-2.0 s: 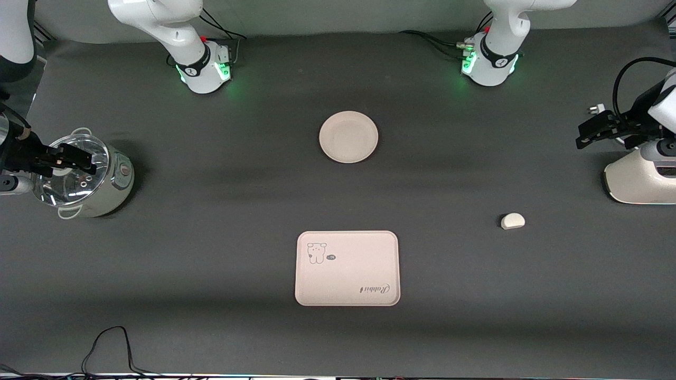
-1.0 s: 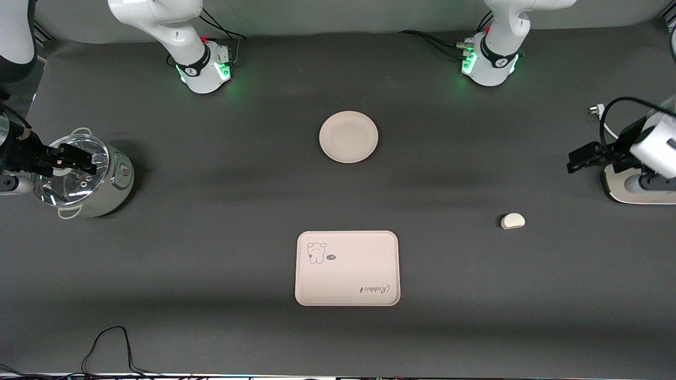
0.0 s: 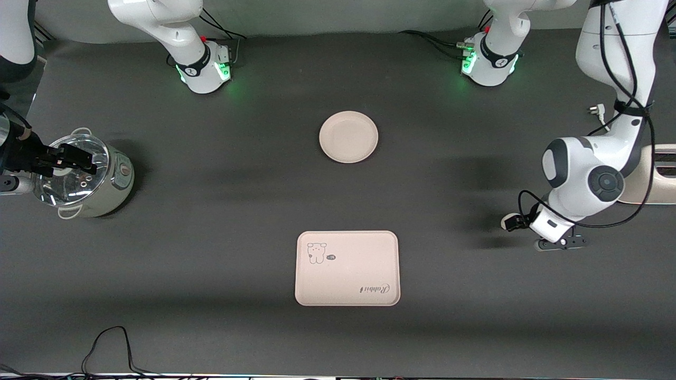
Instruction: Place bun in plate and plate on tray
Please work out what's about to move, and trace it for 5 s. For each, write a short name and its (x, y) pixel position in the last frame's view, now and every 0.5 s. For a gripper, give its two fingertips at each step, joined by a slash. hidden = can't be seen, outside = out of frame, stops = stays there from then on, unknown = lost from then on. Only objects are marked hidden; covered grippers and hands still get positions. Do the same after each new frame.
white bun: (512, 221) (512, 221) (512, 221) hidden hidden hidden hidden hidden hidden (362, 142) (362, 142)
robot's left gripper: (510, 229)/(539, 226) (502, 226)/(530, 222) (506, 225)/(521, 223) (499, 221)/(509, 220) (428, 184)/(441, 183) (369, 153)/(382, 151) (348, 148)/(360, 145) (341, 147)/(364, 140) (350, 156)/(377, 149) (379, 179)/(411, 175) (464, 188)/(506, 186)
robot's right gripper: (53, 173)/(93, 171) (53, 173)/(93, 171) (53, 173)/(93, 171) (55, 173)/(94, 171) (55, 173)/(95, 171) (55, 173)/(95, 171) (56, 173)/(95, 171) (56, 173)/(96, 171) (56, 173)/(96, 171) (71, 167)/(111, 163) (165, 128)/(203, 126)

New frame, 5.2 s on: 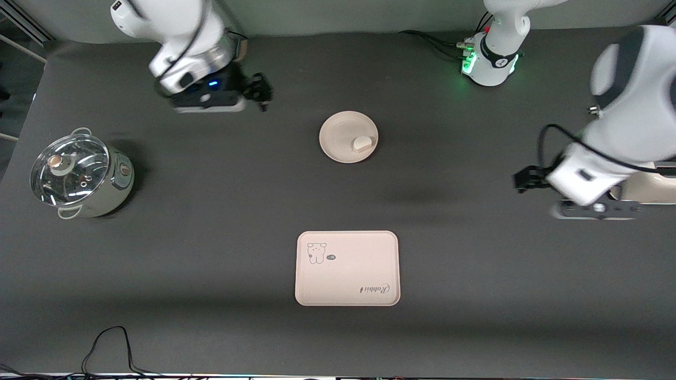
white bun: (362, 142) (362, 142) (362, 142) (362, 142) (362, 142) (362, 142) (362, 142) (364, 144) (367, 138) (369, 132) (370, 167)
round cream plate: (349, 136) (349, 136) (349, 136) (349, 136) (349, 136) (349, 136) (349, 136) (350, 137) (353, 131) (353, 124) (353, 158)
robot's left gripper: (520, 189)/(563, 189) (566, 175)/(609, 174) (571, 175)/(612, 172) (598, 169)/(640, 164) (594, 166)/(637, 167) (602, 166)/(643, 166) (600, 167)/(642, 166) (600, 167)/(641, 166) (601, 168)/(643, 168) stops
robot's right gripper: (225, 110)/(263, 109) (303, 90)/(338, 88) (309, 101)/(342, 98) (303, 124)/(330, 119) (305, 142)/(330, 138) (311, 139)/(335, 137) (316, 139)/(332, 138) (323, 139)/(325, 139) (325, 135)/(326, 135) (324, 120)/(326, 120) (316, 155)/(317, 155)

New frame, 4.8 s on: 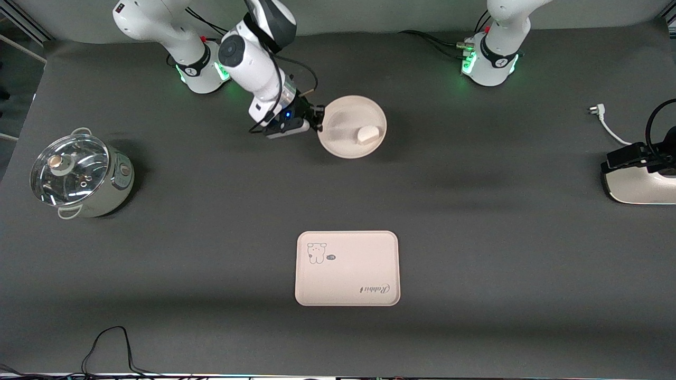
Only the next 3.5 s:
white bun: (368, 134) (372, 202) (371, 248) (367, 274) stops
round cream plate: (352, 127) (355, 193) (354, 238) (352, 263) stops
robot's right gripper: (319, 131)/(320, 131) (316, 193)/(318, 193) (319, 248)/(320, 248) (318, 262)/(319, 262) (317, 263)/(320, 263) (309, 264)/(330, 265) (266, 244)/(299, 244) (139, 176)/(178, 174)

